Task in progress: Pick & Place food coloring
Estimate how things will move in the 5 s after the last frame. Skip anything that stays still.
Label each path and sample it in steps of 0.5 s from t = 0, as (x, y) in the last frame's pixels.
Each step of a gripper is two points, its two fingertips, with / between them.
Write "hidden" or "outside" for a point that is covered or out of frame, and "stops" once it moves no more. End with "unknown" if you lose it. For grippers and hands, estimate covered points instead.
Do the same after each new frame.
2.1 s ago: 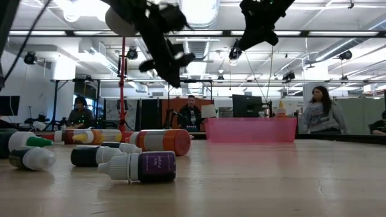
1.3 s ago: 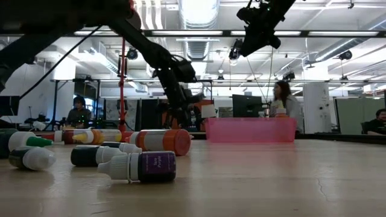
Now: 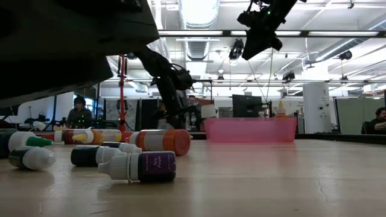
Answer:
small dark food coloring bottle with white cap: (186, 137) (191, 137) (201, 138) (203, 138) (202, 138) (198, 138) (196, 137) (194, 137) hidden (180, 82) (184, 61)
robot's left gripper: (182, 135)/(182, 135) (184, 134)/(184, 134) (189, 134)/(192, 133) (195, 134)/(203, 132) (195, 139)/(203, 137) (192, 141)/(200, 140) (195, 139)/(199, 138) (182, 141)/(185, 142) (176, 127)/(177, 127) (178, 79)/(179, 78) (182, 62)/(182, 60)
robot's right gripper: (243, 58)/(245, 59) (244, 61)/(246, 62) (244, 61)/(247, 62) (247, 63)/(250, 64) (248, 63)/(250, 64) (248, 63)/(250, 64) (248, 64)/(250, 65) (248, 64)/(250, 65) (248, 63)/(249, 64) (228, 52)/(228, 54) (207, 47)/(204, 51)

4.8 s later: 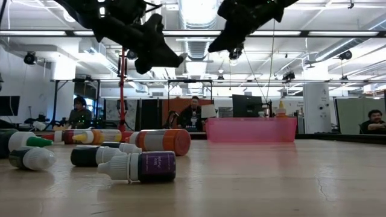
small dark food coloring bottle with white cap: (181, 58) (189, 64) (196, 59) (197, 59) (197, 60) (197, 60) (196, 61) (196, 61) (204, 71) (222, 96) hidden
robot's left gripper: (178, 64)/(179, 61) (187, 69)/(188, 67) (193, 67)/(194, 66) (194, 66)/(195, 64) (193, 67)/(194, 65) (193, 67)/(194, 65) (194, 66)/(195, 64) (193, 66)/(194, 65) (184, 78)/(188, 74) (157, 76)/(165, 68) (130, 66)/(138, 57)
robot's right gripper: (210, 48)/(209, 51) (206, 43)/(200, 49) (206, 43)/(199, 48) (202, 51)/(196, 56) (201, 53)/(196, 57) (200, 54)/(197, 57) (200, 58)/(198, 59) (200, 58)/(199, 59) (202, 64)/(201, 65) (229, 91)/(231, 92) (220, 113)/(222, 113)

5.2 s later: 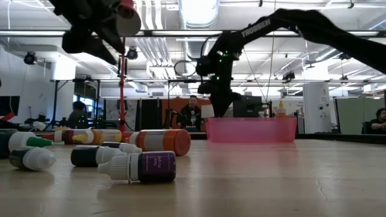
robot's left gripper: (116, 61)/(125, 53) (105, 59)/(112, 52) (103, 67)/(111, 61) (108, 63)/(115, 56) (109, 62)/(117, 55) (106, 78)/(115, 71) (75, 99)/(88, 94) (73, 102)/(85, 99) (85, 114)/(89, 112) (82, 115)/(86, 109) (110, 100)/(116, 94)
robot's right gripper: (217, 118)/(220, 118) (221, 129)/(224, 129) (225, 129)/(227, 129) (225, 128)/(231, 128) (222, 113)/(228, 113) (200, 85)/(200, 89) (195, 93)/(192, 98) (186, 98)/(185, 99) (170, 109)/(166, 110) (172, 117)/(169, 117) (192, 87)/(194, 93)

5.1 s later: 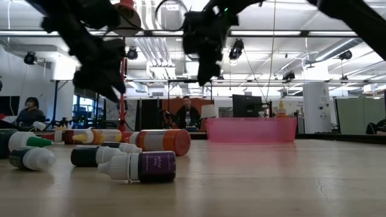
small dark food coloring bottle with white cap: hidden hidden hidden hidden hidden hidden hidden (185, 107) (195, 83) (204, 58) (209, 55)
robot's left gripper: (118, 100)/(125, 94) (151, 113)/(158, 112) (158, 126)/(164, 127) (156, 134)/(160, 135) (160, 134)/(165, 135) (158, 141)/(163, 142) (159, 141)/(161, 142) (186, 99)/(186, 99) (196, 62)/(197, 61) (205, 61)/(205, 60) (211, 55)/(211, 53)
robot's right gripper: (199, 81)/(200, 86) (233, 70)/(234, 75) (237, 62)/(238, 68) (230, 62)/(233, 68) (226, 61)/(229, 66) (226, 61)/(229, 66) (226, 61)/(229, 66) (227, 62)/(228, 65) (213, 48)/(213, 50) (212, 46)/(212, 48) (215, 51)/(214, 54)

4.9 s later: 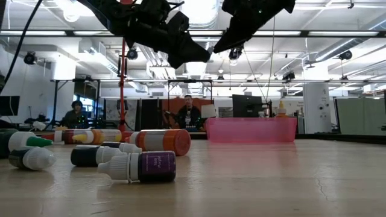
small dark food coloring bottle with white cap: (208, 54) (212, 57) (215, 61) (215, 65) (216, 69) (217, 69) (217, 70) (217, 72) (224, 83) (235, 96) hidden
robot's left gripper: (209, 57)/(209, 56) (213, 59)/(213, 58) (215, 64)/(215, 63) (215, 65)/(215, 64) (217, 73)/(217, 72) (217, 72)/(217, 71) (217, 73)/(217, 72) (217, 71)/(218, 69) (198, 92)/(200, 90) (186, 98)/(189, 95) (166, 92)/(169, 89)
robot's right gripper: (215, 50)/(214, 52) (216, 56)/(215, 59) (216, 60)/(215, 62) (217, 62)/(217, 64) (218, 63)/(217, 64) (219, 65)/(218, 67) (219, 66)/(218, 67) (219, 66)/(218, 68) (232, 81)/(234, 82) (236, 101)/(238, 101) (233, 122)/(235, 122)

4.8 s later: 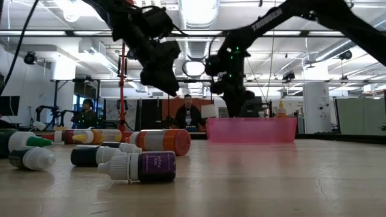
small dark food coloring bottle with white cap: hidden hidden hidden hidden hidden hidden hidden hidden hidden (198, 80) (207, 65)
robot's left gripper: (175, 95)/(178, 92) (153, 90)/(157, 88) (146, 95)/(150, 93) (146, 95)/(149, 93) (156, 114)/(162, 111) (162, 129)/(170, 127) (166, 138)/(174, 137) (164, 143)/(172, 143) (168, 141)/(170, 141) (193, 89)/(194, 88) (206, 65)/(207, 64)
robot's right gripper: (233, 118)/(235, 118) (236, 127)/(238, 127) (238, 129)/(241, 128) (235, 116)/(239, 116) (243, 96)/(249, 97) (262, 90)/(269, 91) (276, 89)/(283, 90) (270, 88)/(278, 89) (264, 87)/(271, 89) (250, 75)/(247, 79) (222, 59)/(219, 60)

